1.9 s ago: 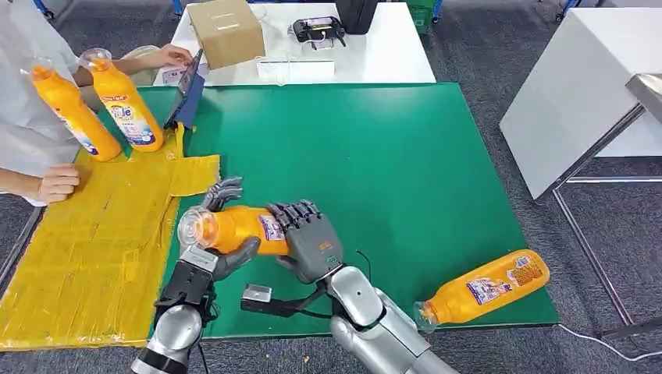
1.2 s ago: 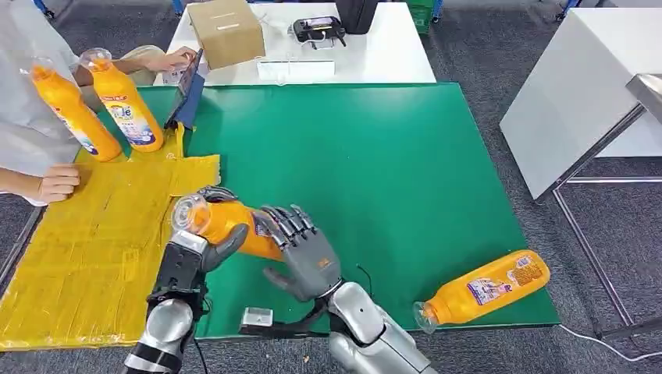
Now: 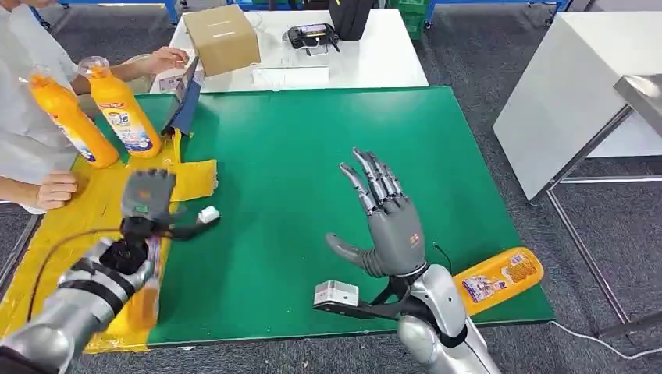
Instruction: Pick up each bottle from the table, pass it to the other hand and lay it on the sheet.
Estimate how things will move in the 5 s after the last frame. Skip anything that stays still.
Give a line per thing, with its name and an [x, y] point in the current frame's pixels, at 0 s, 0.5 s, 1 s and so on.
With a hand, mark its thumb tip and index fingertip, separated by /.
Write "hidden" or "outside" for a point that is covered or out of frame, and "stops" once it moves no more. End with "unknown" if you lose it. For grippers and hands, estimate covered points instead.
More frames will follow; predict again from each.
orange detergent bottle: [140, 279] [136, 299] [137, 317] [160, 316] [159, 271] [102, 177] [90, 133] [95, 130] stops
orange detergent bottle: [485, 289] [485, 289] [485, 289] [485, 289] [485, 289] [485, 289] [485, 289] [485, 289] [483, 287] [480, 284] [477, 273]
left robot hand: [184, 210]/[171, 174] [189, 229]/[178, 194] [192, 239]/[176, 203] [191, 223]/[143, 179] [187, 224]/[133, 180] [171, 221]/[110, 166] [178, 260]/[142, 183] [193, 288]/[173, 196] [197, 288]/[179, 193] [200, 284]/[185, 189] [211, 277]/[197, 186]
right robot hand: [328, 238]/[341, 164] [348, 242]/[359, 173] [364, 250]/[371, 185] [367, 272]/[364, 205] [393, 293]/[384, 227] [485, 337]/[464, 269] [558, 352]/[531, 283] [551, 338]/[531, 270] [516, 321]/[505, 256] [479, 309]/[477, 246] [478, 296]/[477, 245]
human hand on the left: [71, 175]/[77, 181] [86, 208]/[79, 230] [102, 236]/[88, 269] [119, 237]/[114, 269] [105, 220]/[99, 244] [57, 134]/[52, 148] [63, 89]/[72, 98] [73, 78]/[83, 88] [81, 117]/[91, 127] [91, 186]/[98, 196] [98, 186]/[104, 196]

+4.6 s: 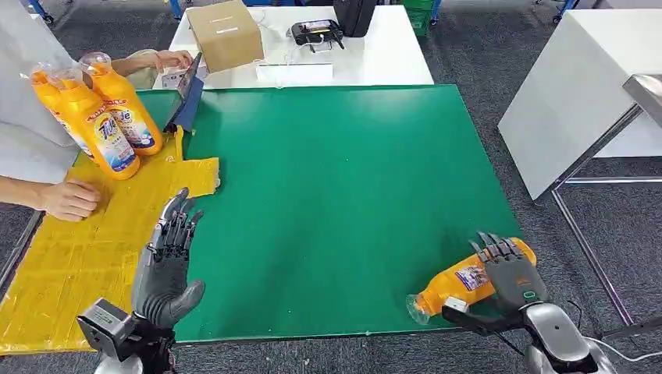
orange detergent bottle: [474, 278] [478, 272] [448, 234] [418, 196] [340, 201] [257, 234] [239, 241] [234, 237] [181, 199] [141, 196] [131, 235]
left robot hand: [201, 283]/[186, 189] [213, 275]/[200, 185] [242, 283]/[233, 193] [280, 295]/[273, 201] [288, 281]/[275, 187] [267, 264]/[240, 167] [260, 261]/[248, 189] [251, 245]/[239, 195] [218, 200]/[194, 161] [192, 202]/[176, 162] [186, 238]/[180, 197]
right robot hand: [472, 305]/[471, 242] [480, 294]/[478, 245] [446, 259]/[458, 217] [395, 221]/[427, 194] [322, 231]/[353, 206] [265, 272]/[277, 221] [252, 280]/[260, 224] [244, 283]/[253, 220] [315, 261]/[335, 179] [372, 236]/[429, 139] [372, 223]/[454, 122]
human hand on the left: [93, 185]/[100, 195] [99, 186]/[106, 197] [100, 186]/[107, 197] [100, 186]/[107, 197] [99, 186]/[106, 197] [99, 185]/[106, 196] [99, 184]/[107, 196] [99, 184]/[105, 196] [94, 177]/[101, 187] [94, 169]/[102, 176] [99, 166]/[107, 174]

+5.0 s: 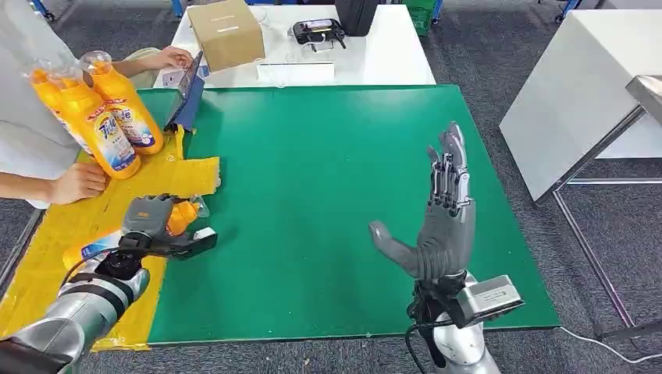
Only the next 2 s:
left robot hand: [186, 238]/[180, 197] [199, 215]/[174, 162] [190, 200]/[141, 143] [208, 251]/[182, 191] [227, 302]/[223, 240]
right robot hand: [372, 223]/[454, 122] [369, 233]/[447, 136] [376, 248]/[451, 158] [387, 275]/[452, 196] [398, 302]/[453, 235]
human hand on the left: [99, 166]/[107, 174] [100, 166]/[108, 175] [98, 167]/[107, 175] [125, 197]/[123, 212] [152, 227]/[140, 249]

